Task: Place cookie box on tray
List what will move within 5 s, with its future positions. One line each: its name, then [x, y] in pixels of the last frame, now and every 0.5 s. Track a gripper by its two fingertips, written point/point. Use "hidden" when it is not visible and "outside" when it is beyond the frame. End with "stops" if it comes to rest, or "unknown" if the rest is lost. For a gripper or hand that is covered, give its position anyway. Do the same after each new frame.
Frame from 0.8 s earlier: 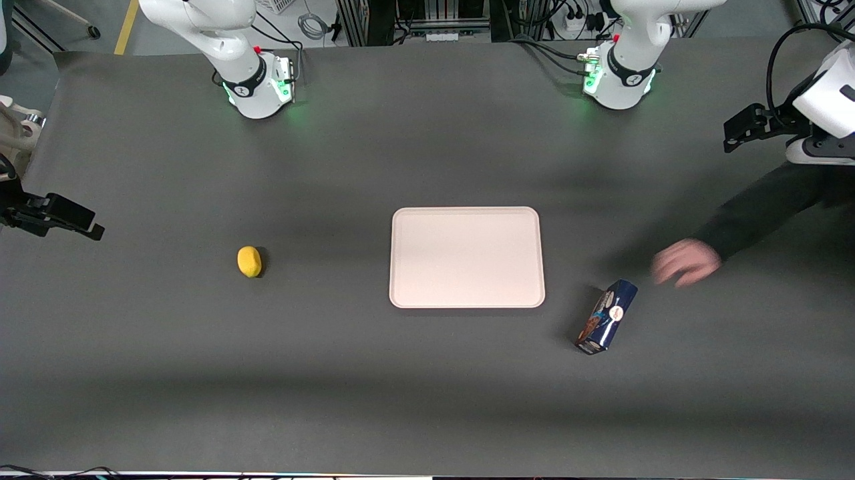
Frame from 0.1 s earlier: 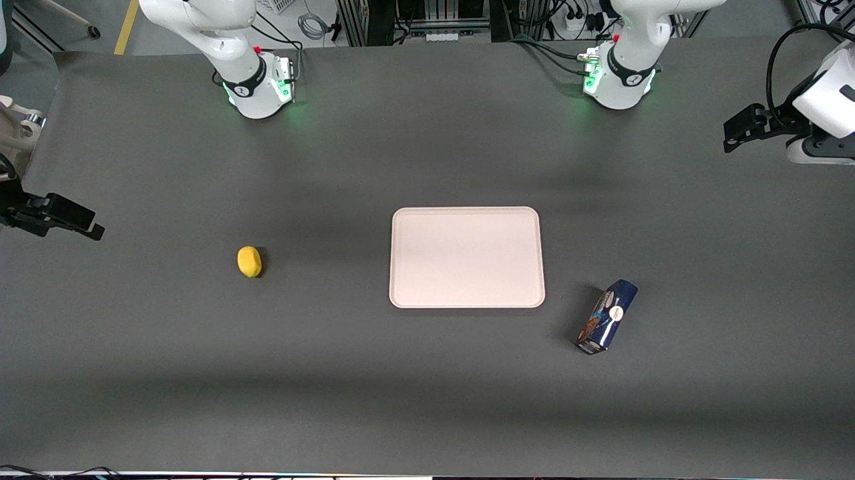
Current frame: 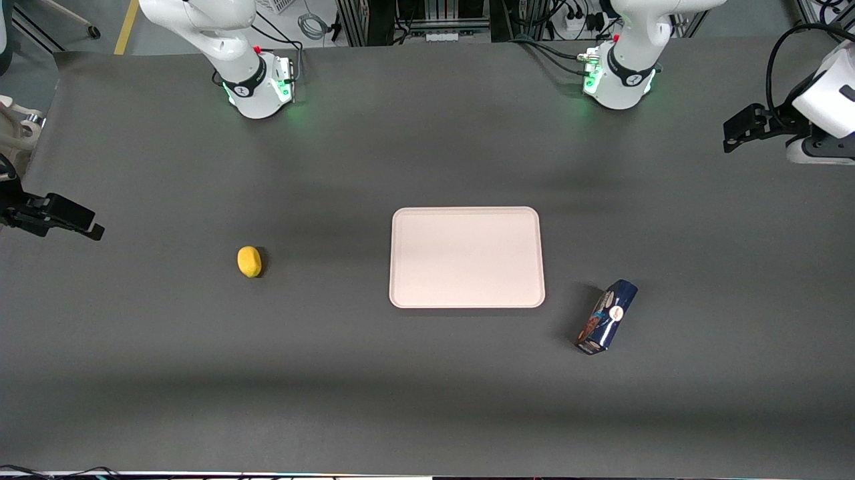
blue cookie box: [607, 316] [607, 316] [607, 316] [607, 316] [606, 316] [605, 317] [609, 312] [649, 271] [649, 193] [568, 211] [536, 243]
right gripper: [727, 151]/[724, 141] [739, 144]/[736, 135] [709, 157]/[707, 145] [651, 247]/[656, 231] [603, 318]/[613, 301] [592, 317]/[606, 304] [599, 311]/[616, 305] [639, 270]/[658, 264] [640, 190]/[660, 183] [559, 208]/[577, 203] [527, 239]/[544, 234]

